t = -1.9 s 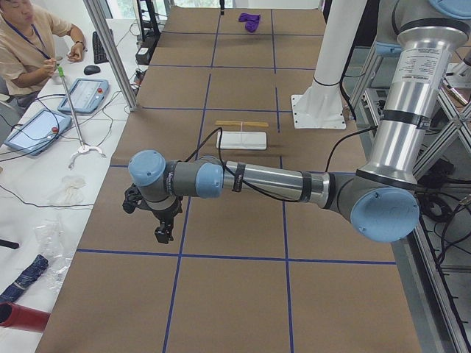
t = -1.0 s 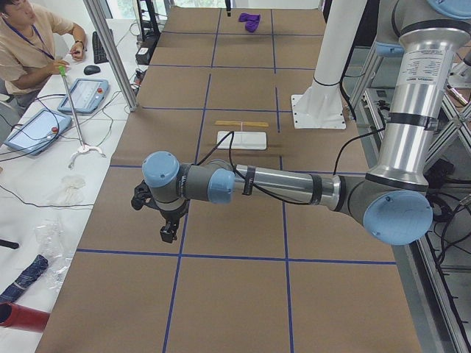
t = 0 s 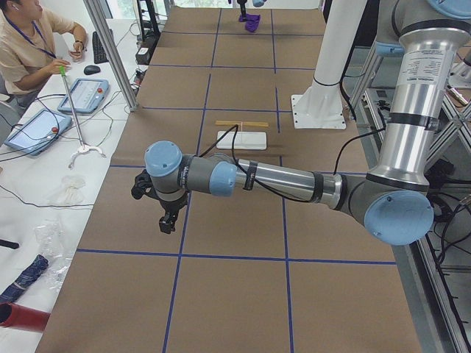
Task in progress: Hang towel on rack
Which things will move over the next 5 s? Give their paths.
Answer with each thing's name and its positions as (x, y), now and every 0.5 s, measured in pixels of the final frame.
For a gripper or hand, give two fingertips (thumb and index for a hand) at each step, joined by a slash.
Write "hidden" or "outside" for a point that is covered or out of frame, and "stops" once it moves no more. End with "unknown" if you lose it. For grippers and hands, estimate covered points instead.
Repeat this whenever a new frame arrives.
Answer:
purple towel: (250, 21) (250, 21) (250, 21) (250, 21) (245, 19) (226, 23) (215, 43) (210, 63) (215, 75) (221, 77) (224, 78)
hand on the left: (64, 61)/(70, 64) (66, 58)/(71, 61) (68, 56)/(72, 58) (69, 54)/(73, 56) (69, 53)/(72, 56) (69, 52)/(73, 55) (66, 51)/(71, 53) (67, 50)/(72, 53) (71, 51)/(77, 54) stops
robot's left gripper: (172, 230)/(184, 206) (172, 227)/(184, 203) (173, 225)/(185, 201) (172, 223)/(185, 200) (172, 217)/(185, 193) (166, 208)/(181, 186) (155, 206)/(169, 184) (170, 163)/(175, 142) (189, 128)/(187, 109) (211, 97)/(204, 80) (216, 83)/(208, 66)
robot's right gripper: (244, 26)/(243, 21) (252, 29)/(251, 24) (258, 30)/(257, 25) (257, 28)/(257, 27) (248, 17)/(248, 17) (230, 11)/(230, 11) (213, 29)/(213, 29) (210, 46)/(210, 46) (216, 59)/(216, 59) (222, 59)/(222, 59) (226, 58)/(226, 58)

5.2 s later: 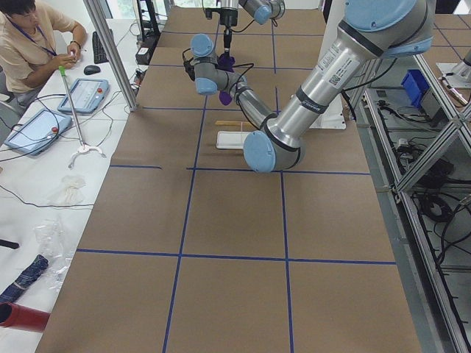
purple towel: (226, 78) (227, 77) (228, 76) (225, 78) (217, 85) (222, 92) (233, 99) (237, 110) (241, 121) stops
hand on the left: (71, 55)/(76, 57) (70, 53)/(75, 55) (68, 51)/(74, 52) (66, 50)/(72, 51) (62, 50)/(68, 51) (62, 51)/(67, 53) (63, 54)/(68, 55) (64, 55)/(69, 57) stops
hand on the right: (69, 51)/(72, 55) (69, 50)/(70, 54) (68, 49)/(67, 53) (66, 48)/(63, 52) (62, 47)/(58, 50) (62, 48)/(58, 52) (63, 50)/(60, 54) (64, 51)/(64, 55) (65, 51)/(67, 56) (67, 48)/(70, 52) (69, 48)/(70, 51)
robot's left gripper: (217, 82)/(209, 65) (218, 80)/(210, 64) (216, 80)/(210, 66) (215, 74)/(214, 72) (215, 72)/(215, 71) (225, 68)/(225, 67) (235, 82)/(235, 82) (238, 102)/(238, 102) (234, 114)/(234, 114) (231, 127)/(229, 116) (218, 147)/(216, 127)
robot's right gripper: (226, 58)/(226, 58) (228, 57)/(228, 57) (229, 56)/(229, 56) (229, 56)/(229, 56) (229, 55)/(229, 55) (229, 49)/(229, 50) (226, 46)/(227, 47) (224, 46)/(226, 46) (224, 46)/(225, 46) (223, 46)/(225, 46) (220, 44)/(222, 42)

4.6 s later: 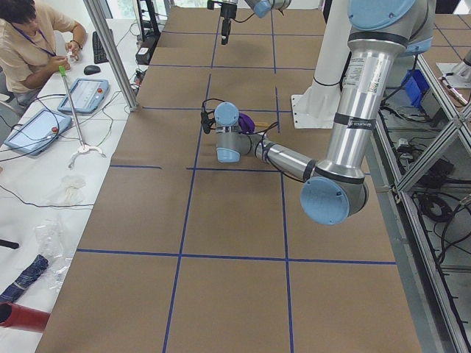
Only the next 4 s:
reacher stick with green handle and white claw: (75, 118) (75, 118) (75, 118) (75, 118) (75, 118) (76, 118) (75, 116) (71, 108) (61, 88)
hand on the right: (68, 47)/(71, 51) (70, 48)/(70, 51) (72, 49)/(69, 52) (70, 48)/(68, 51) (71, 47)/(69, 51) (76, 48)/(74, 52) stops
robot's left gripper: (229, 130)/(227, 115) (215, 153)/(214, 133) (188, 190)/(195, 169) (175, 220)/(188, 199) (177, 223)/(189, 202) (177, 220)/(188, 199) (178, 222)/(188, 200) (176, 216)/(185, 194) (176, 213)/(186, 191)
robot's right gripper: (223, 46)/(225, 46) (219, 42)/(221, 40) (219, 28)/(220, 24) (221, 17)/(221, 11) (218, 11)/(218, 6) (217, 11)/(217, 6) (220, 12)/(219, 7) stops

